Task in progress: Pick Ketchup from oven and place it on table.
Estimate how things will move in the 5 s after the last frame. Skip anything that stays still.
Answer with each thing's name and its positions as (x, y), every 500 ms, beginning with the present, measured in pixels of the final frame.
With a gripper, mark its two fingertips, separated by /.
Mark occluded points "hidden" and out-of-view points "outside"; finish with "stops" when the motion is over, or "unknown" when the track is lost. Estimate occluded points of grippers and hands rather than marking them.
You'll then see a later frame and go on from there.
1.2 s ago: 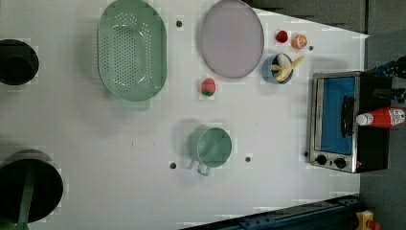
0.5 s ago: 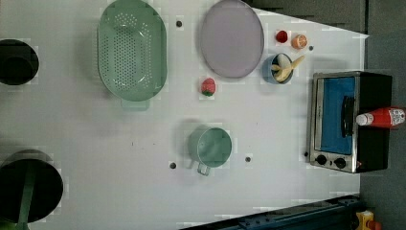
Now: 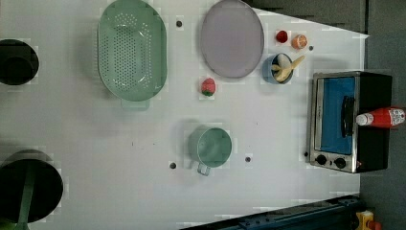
red ketchup bottle: (384, 118) (384, 118) (384, 118) (384, 121) (383, 114) (384, 115) (393, 110) (391, 88) (369, 78) (320, 95) (289, 109)
black robot gripper: outside outside (397, 105)/(401, 132) (392, 108)/(392, 135) (391, 101)/(389, 129) (390, 103)/(389, 129) outside outside (368, 62)/(379, 89) (316, 79)/(330, 103) (286, 94)/(303, 112)

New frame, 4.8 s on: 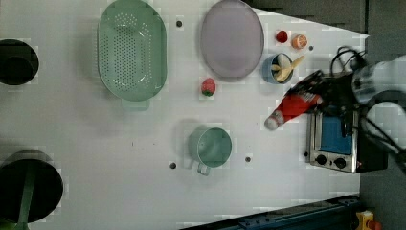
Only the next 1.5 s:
red ketchup bottle: (294, 107) (281, 112) (269, 118) (257, 123)

